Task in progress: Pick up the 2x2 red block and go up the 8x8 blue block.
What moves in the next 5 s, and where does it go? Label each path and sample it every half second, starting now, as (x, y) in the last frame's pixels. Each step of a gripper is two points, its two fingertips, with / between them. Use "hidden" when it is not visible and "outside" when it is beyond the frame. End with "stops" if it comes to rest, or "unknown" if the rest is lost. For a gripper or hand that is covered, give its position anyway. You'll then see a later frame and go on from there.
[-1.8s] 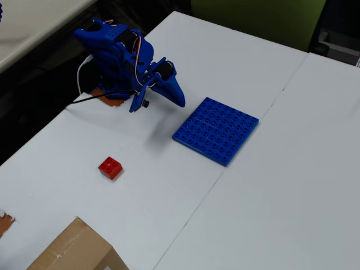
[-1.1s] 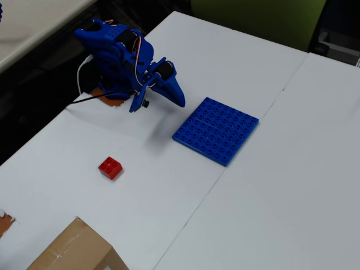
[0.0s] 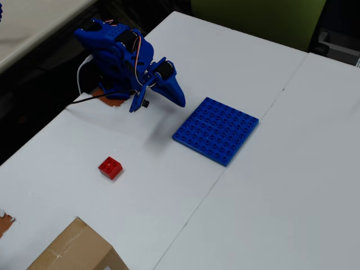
red 2x2 block: (110, 168) (110, 168) (110, 168) (110, 168) (110, 168) (110, 168) (110, 168) (110, 168) (109, 171) (103, 180) (102, 182)
gripper: (182, 109)/(182, 109) (184, 105)/(184, 105) (180, 96)/(180, 96) (150, 115)/(151, 114) (123, 149)/(131, 140) (109, 161)/(121, 149) (104, 171)/(119, 157) (103, 174)/(118, 160) (103, 178)/(118, 164) (103, 179)/(110, 173) (103, 180)/(120, 164)

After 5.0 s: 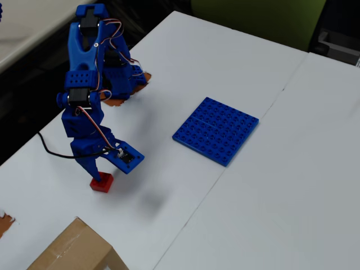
red 2x2 block: (102, 182) (102, 182) (102, 182) (102, 182) (102, 182) (117, 164) (142, 134) (183, 100) (206, 91) (211, 93) (213, 94)
gripper: (103, 180)/(120, 164) (101, 175)/(117, 159) (94, 187)/(109, 172) (96, 191)/(111, 173) (98, 193)/(108, 180) (101, 193)/(109, 183) (142, 144)/(144, 134) (186, 100)/(181, 94) (216, 96)/(206, 92) (218, 97)/(207, 93) (221, 99)/(209, 95)

